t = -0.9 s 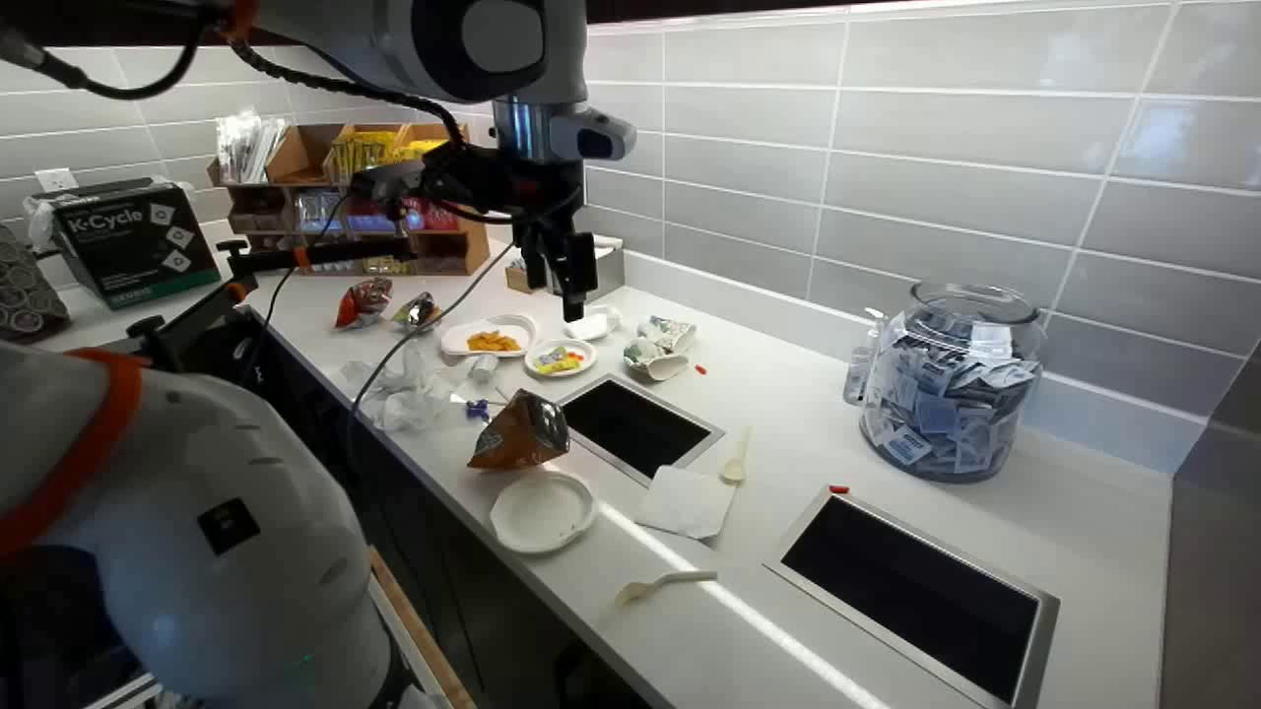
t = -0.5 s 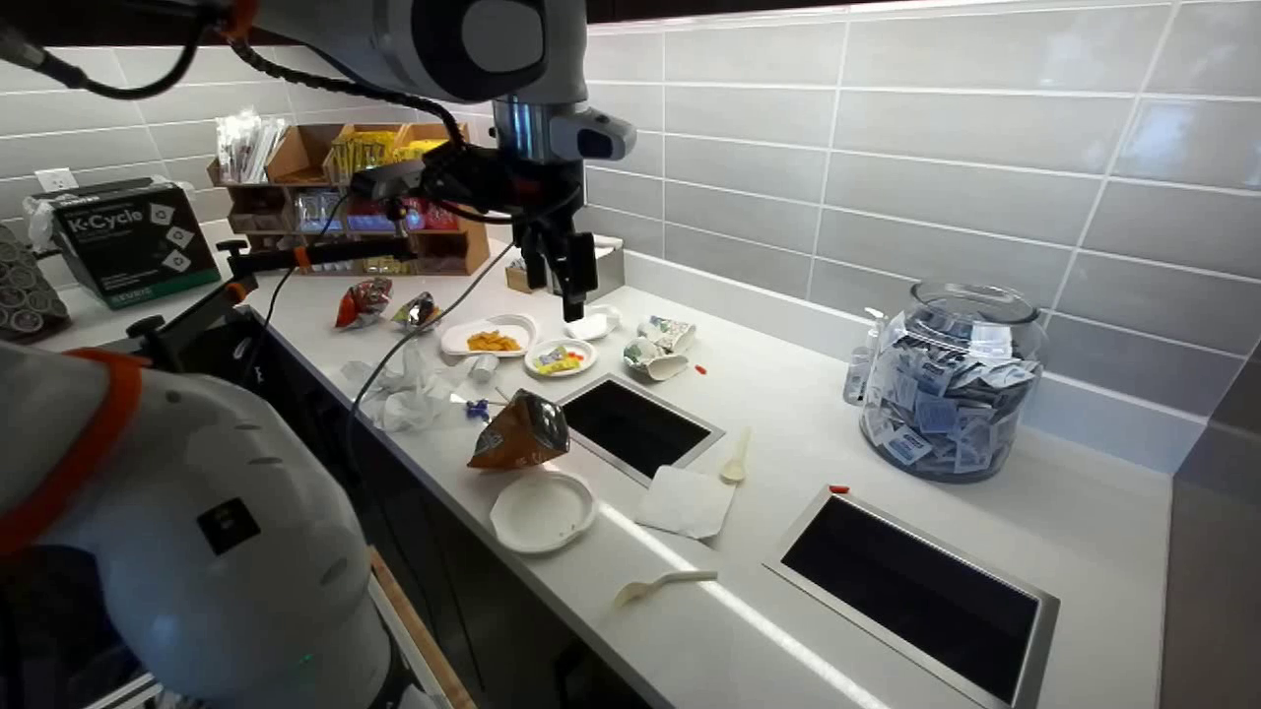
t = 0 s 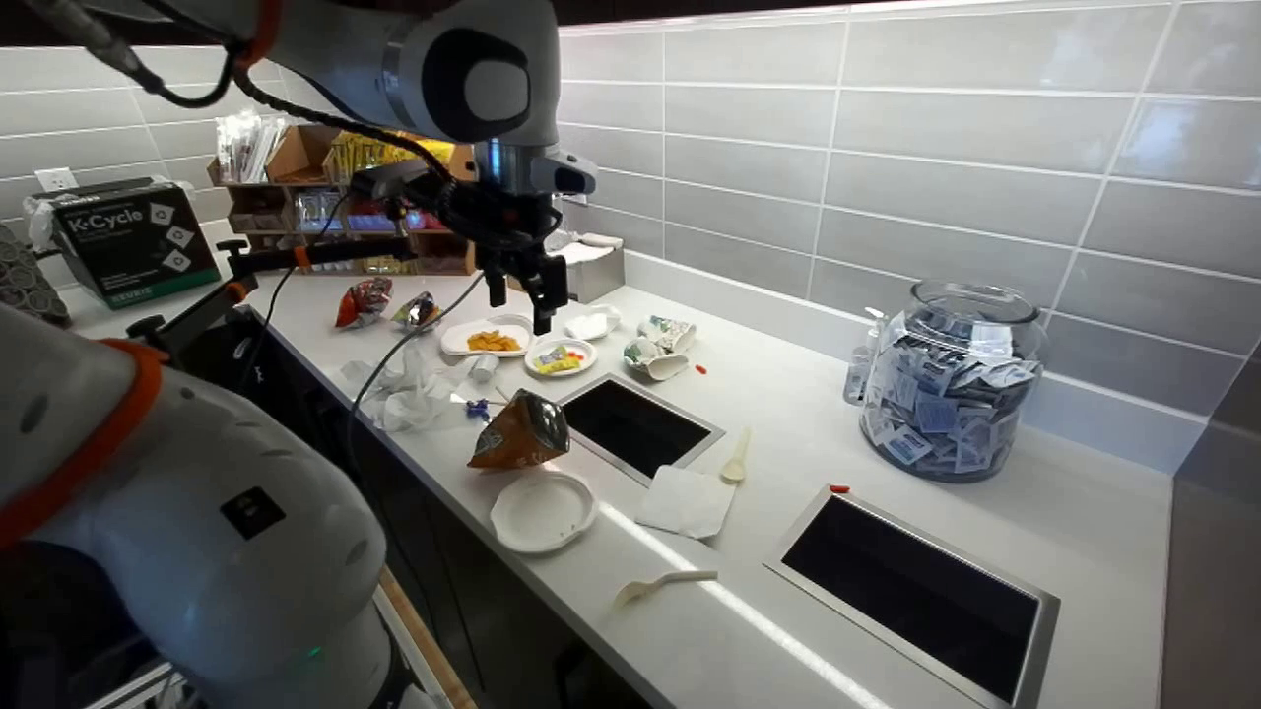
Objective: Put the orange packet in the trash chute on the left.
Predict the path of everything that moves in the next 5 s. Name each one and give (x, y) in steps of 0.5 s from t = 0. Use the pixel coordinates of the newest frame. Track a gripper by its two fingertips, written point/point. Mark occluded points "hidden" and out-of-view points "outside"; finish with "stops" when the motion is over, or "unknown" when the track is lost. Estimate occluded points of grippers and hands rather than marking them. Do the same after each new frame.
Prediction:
orange snack packet: (522, 433) (522, 433) (522, 433) (522, 433) (522, 433) (522, 433) (521, 433) (525, 436) (535, 434) (554, 401) (570, 360)
gripper: (543, 334)/(502, 309) (534, 353)/(488, 333) (537, 353)/(493, 331) (544, 375)/(511, 351) (545, 383)/(512, 358) (547, 408)/(511, 383) (539, 425)/(504, 401) (526, 430)/(510, 419) (520, 426)/(519, 425) (530, 406)/(529, 405) (549, 343)/(549, 343)

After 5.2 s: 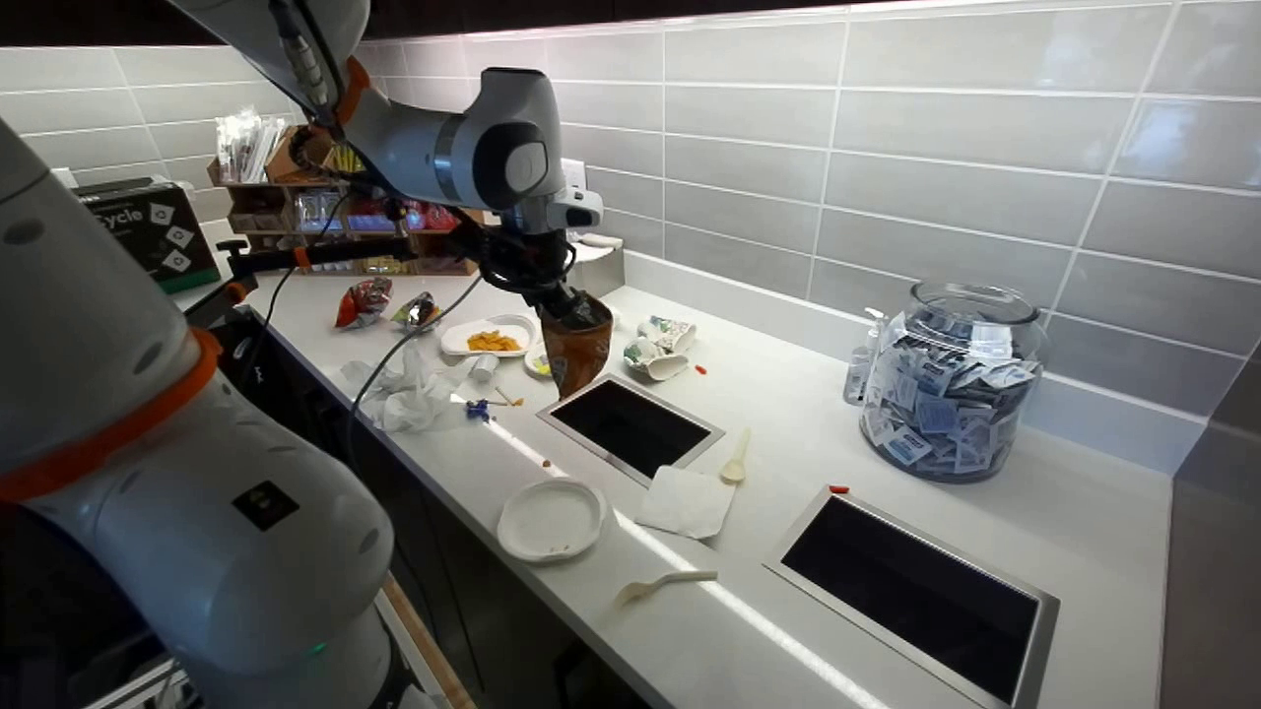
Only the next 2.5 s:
orange snack packet: (575, 345) (582, 338) (597, 333) (606, 331) hidden hidden
gripper: (552, 335)/(552, 335) (558, 330)/(557, 329) (574, 323)/(574, 323) (583, 323)/(583, 323) (598, 326)/(584, 317) (611, 324)/(578, 304)

